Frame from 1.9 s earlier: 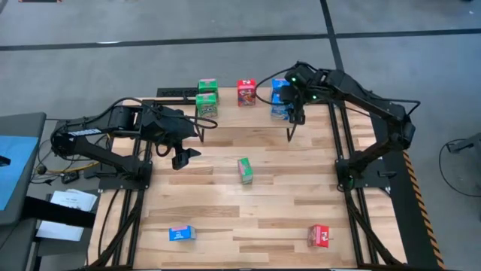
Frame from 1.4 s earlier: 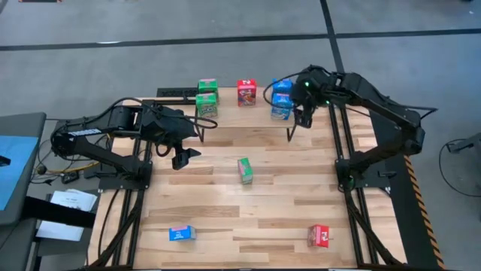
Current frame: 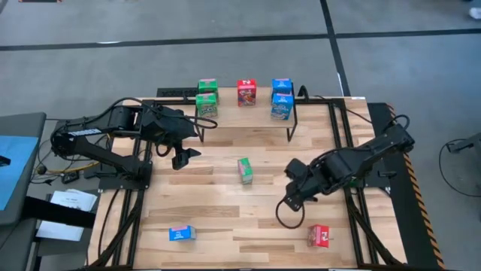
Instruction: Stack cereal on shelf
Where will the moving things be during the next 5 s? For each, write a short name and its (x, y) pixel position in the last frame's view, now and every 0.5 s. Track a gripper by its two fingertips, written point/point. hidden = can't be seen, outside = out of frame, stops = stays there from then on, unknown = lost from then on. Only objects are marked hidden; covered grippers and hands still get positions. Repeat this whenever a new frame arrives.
robot's left gripper: (199, 136)/(201, 153) (200, 135)/(201, 153) (178, 125)/(186, 139) (159, 117)/(173, 125) (162, 114)/(173, 125) (165, 110)/(175, 122) (162, 113)/(177, 119) (161, 118)/(177, 118) (161, 118)/(175, 118) (165, 126)/(178, 125) (162, 123)/(173, 129)
robot's right gripper: (289, 193)/(300, 181) (275, 195)/(284, 181) (271, 198)/(279, 182) (272, 198)/(279, 182) (273, 198)/(279, 181) (272, 196)/(278, 180) (272, 195)/(278, 178) (272, 195)/(278, 179) (274, 199)/(279, 182) stops

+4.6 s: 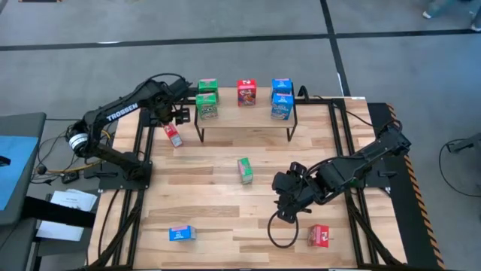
green cereal box: (208, 91) (214, 92) (219, 93) stops
robot's left gripper: (163, 126)/(176, 125) (163, 126)/(172, 134) (165, 122)/(167, 133) (159, 119)/(165, 130) (147, 113)/(157, 123) (160, 124)/(168, 131) (171, 130)/(176, 138) (172, 131)/(177, 139) (172, 130)/(176, 139) (171, 127)/(176, 135) (180, 120)/(184, 130)
robot's right gripper: (275, 202)/(280, 185) (275, 202)/(280, 185) (274, 201)/(279, 185) (271, 196)/(277, 180) (261, 185)/(268, 170) (229, 148)/(235, 132) (255, 139)/(259, 120) (288, 157)/(291, 139) (295, 157)/(299, 141) (298, 155)/(303, 142) (298, 156)/(304, 143)

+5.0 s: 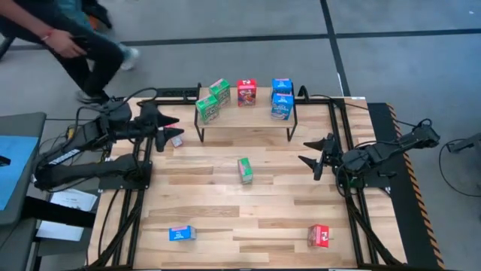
robot's left gripper: (180, 120)/(184, 130) (201, 120)/(207, 130) (203, 102)/(213, 112) (214, 91)/(222, 101) (223, 94)/(229, 102) (220, 94)/(227, 102) (218, 94)/(224, 103) (217, 94)/(224, 103) (212, 94)/(219, 103) (206, 99)/(213, 109) (192, 111)/(202, 119)

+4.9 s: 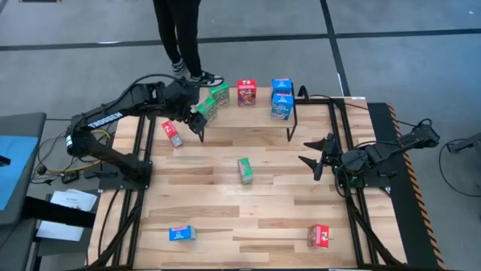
green cereal box: (206, 111) (208, 109) (210, 108) (213, 106) (216, 107) (217, 108) stops
robot's left gripper: (192, 109)/(202, 118) (194, 113)/(204, 122) (199, 108)/(208, 118) (204, 108)/(213, 118) (213, 101)/(222, 110) (211, 92)/(220, 101) (216, 94)/(225, 102) (220, 98)/(228, 107) (223, 88)/(231, 97) stops

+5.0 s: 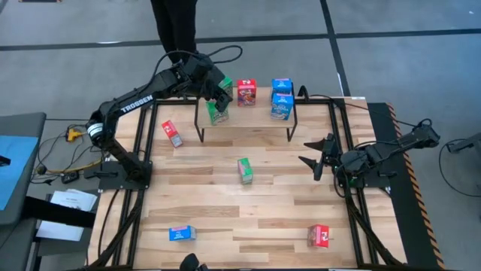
robot's left gripper: (224, 91)/(232, 99) (220, 92)/(228, 100) (216, 89)/(225, 97) (215, 87)/(224, 96) (208, 94)/(217, 103) (207, 97)/(216, 106) (213, 97)/(222, 107) (218, 98)/(225, 108) (215, 101)/(221, 113) (213, 116)/(217, 130) (213, 114)/(217, 128)

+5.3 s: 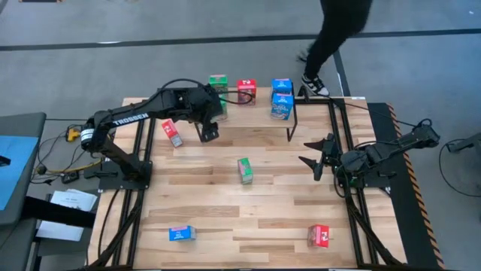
robot's left gripper: (213, 111)/(218, 124) (210, 113)/(214, 126) (211, 118)/(214, 131) (211, 128)/(214, 142) (214, 129)/(219, 142) (217, 124)/(222, 137) (218, 119)/(224, 131) (218, 117)/(225, 128) (221, 119)/(227, 130) (222, 115)/(229, 126) (222, 114)/(229, 125)

